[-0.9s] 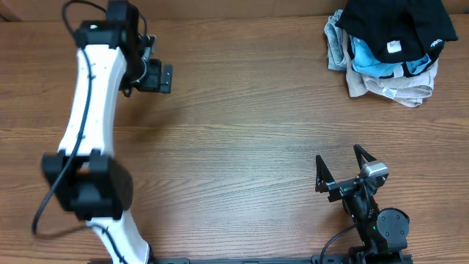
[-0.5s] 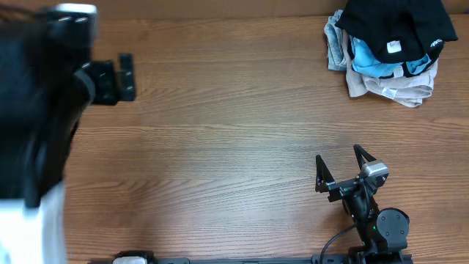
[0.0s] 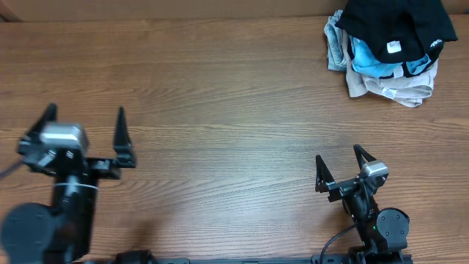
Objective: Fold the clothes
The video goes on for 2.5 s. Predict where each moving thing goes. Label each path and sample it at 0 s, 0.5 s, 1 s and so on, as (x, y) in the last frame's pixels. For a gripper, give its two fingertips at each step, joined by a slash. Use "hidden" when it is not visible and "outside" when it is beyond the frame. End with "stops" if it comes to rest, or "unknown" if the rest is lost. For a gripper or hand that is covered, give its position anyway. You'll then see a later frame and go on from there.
robot's left gripper: (58, 106)/(120, 108) (107, 135)/(153, 139) (122, 150)/(163, 153) (125, 153)/(164, 156) stops

